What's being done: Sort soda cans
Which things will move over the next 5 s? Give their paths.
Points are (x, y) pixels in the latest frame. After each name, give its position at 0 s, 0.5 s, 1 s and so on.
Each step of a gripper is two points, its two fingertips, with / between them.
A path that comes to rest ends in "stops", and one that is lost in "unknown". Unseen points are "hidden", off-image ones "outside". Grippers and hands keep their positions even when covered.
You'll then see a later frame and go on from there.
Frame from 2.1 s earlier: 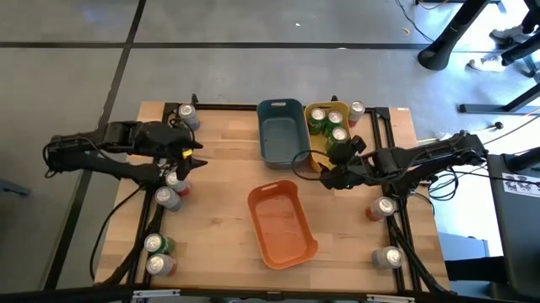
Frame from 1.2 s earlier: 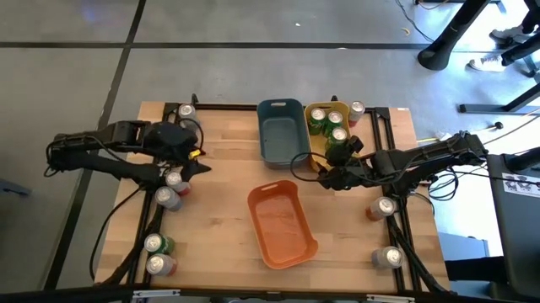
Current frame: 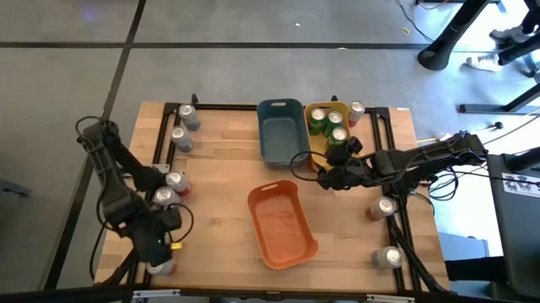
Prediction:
green soda can: hidden (159, 244) (159, 244) (159, 244) (171, 235) (193, 222) (205, 215) (216, 219) (213, 230) (214, 216) (242, 190)
orange plastic bin: (282, 224) (282, 224) (282, 224) (282, 224) (282, 224) (282, 224) (282, 224) (282, 224) (270, 226) (264, 226) (264, 226)
robot's left gripper: (162, 232)/(168, 252) (146, 234)/(153, 254) (149, 234)/(155, 254) (153, 233)/(157, 251) (162, 225)/(165, 241) (185, 211)/(187, 228) (196, 198)/(197, 215) (209, 205)/(210, 222) (210, 218)/(210, 234) (203, 203)/(204, 220) (233, 179)/(233, 197)
robot's right gripper: (315, 162)/(330, 146) (315, 162)/(330, 147) (315, 162)/(330, 147) (313, 164)/(328, 148) (313, 167)/(327, 151) (308, 174)/(320, 157) (304, 199)/(312, 181) (316, 213)/(320, 200) (296, 221)/(298, 214) (296, 204)/(299, 197) (306, 204)/(309, 197)

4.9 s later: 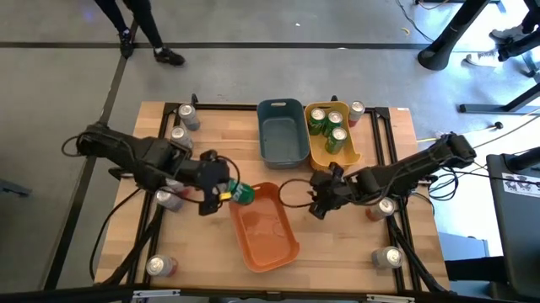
green soda can: (239, 192) (254, 183) (259, 188) (268, 199) (273, 203) stops
orange plastic bin: (264, 226) (264, 226) (226, 226) stops
robot's left gripper: (228, 180)/(229, 198) (244, 173)/(243, 191) (249, 176)/(249, 194) (263, 186)/(262, 202) (269, 189)/(267, 206) (271, 190)/(268, 208) (267, 179)/(264, 199) (242, 159)/(243, 180) (231, 159)/(233, 178) stops
robot's right gripper: (308, 194)/(312, 187) (290, 226)/(292, 219) (276, 217)/(277, 209) (310, 192)/(313, 184) (305, 190)/(309, 184) (305, 190)/(309, 183) (305, 192)/(308, 185) (293, 191)/(296, 182) (267, 199)/(272, 179) (268, 207)/(271, 189) (268, 205)/(272, 187)

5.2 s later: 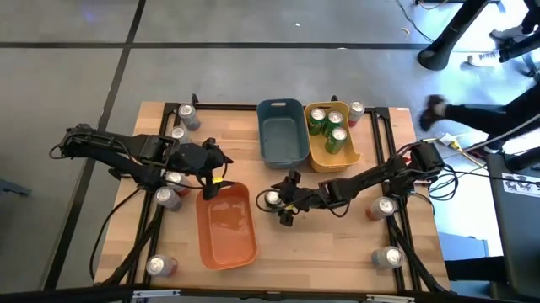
green soda can: (273, 201) (273, 201) (273, 201) (273, 201) (285, 186) (306, 162) (324, 138) (321, 138) (318, 141) (318, 141) hidden
robot's right gripper: (268, 206)/(272, 188) (267, 205)/(272, 187) (268, 206)/(273, 186) (267, 206)/(272, 186) (270, 198)/(275, 183) (303, 161)/(312, 147) (319, 133)/(333, 124) (316, 135)/(330, 129) (313, 139)/(326, 133) (310, 139)/(327, 131) (310, 134)/(327, 123)

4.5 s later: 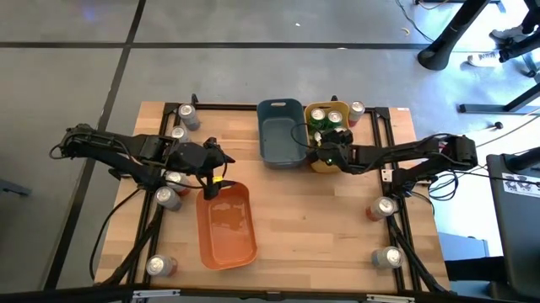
silver and red soda can: (178, 183) (178, 183) (178, 183) (178, 183) (178, 183) (178, 183) (178, 183) (179, 182) (180, 181) (190, 173) (211, 167)
robot's left gripper: (235, 162)/(237, 181) (235, 162)/(237, 181) (212, 163)/(217, 180) (176, 159)/(188, 173) (170, 168)/(180, 183) (174, 172)/(183, 186) (174, 172)/(182, 187) (175, 173)/(182, 187) (174, 171)/(180, 184) (182, 160)/(189, 175) (199, 155)/(206, 169)

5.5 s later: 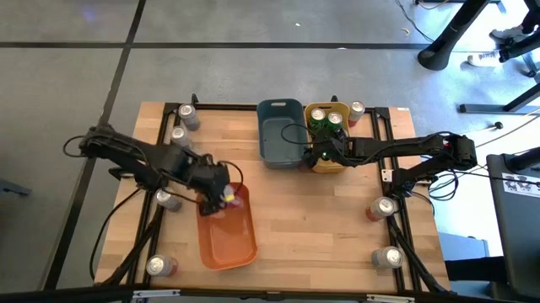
orange plastic bin: (226, 226) (226, 226) (226, 217) (226, 207) (226, 196) stops
silver and red soda can: (229, 197) (230, 202) (230, 194) (231, 185) (231, 175) stops
robot's left gripper: (219, 181)/(222, 198) (222, 188)/(223, 204) (227, 170)/(225, 186) (232, 163)/(229, 180) (233, 163)/(230, 181) (234, 163)/(229, 184) (233, 158)/(229, 180) (210, 163)/(212, 187) (196, 189)/(198, 214) (174, 224)/(174, 251) (160, 250)/(159, 277)

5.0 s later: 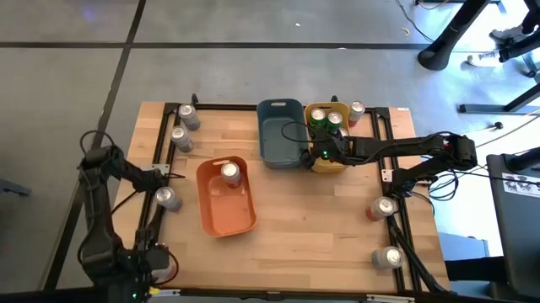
silver and red soda can: (161, 266) (161, 266) (162, 268) (165, 269) (180, 250) (208, 213) (216, 186) (216, 181) stops
robot's left gripper: (160, 250)/(159, 277) (157, 252)/(157, 279) (160, 258)/(160, 282) (159, 258)/(159, 278) (175, 237)/(175, 257) (205, 200)/(205, 219) (209, 175)/(212, 192) (209, 172)/(213, 188) (210, 172)/(214, 187) (210, 169)/(214, 187) (209, 156)/(214, 174)

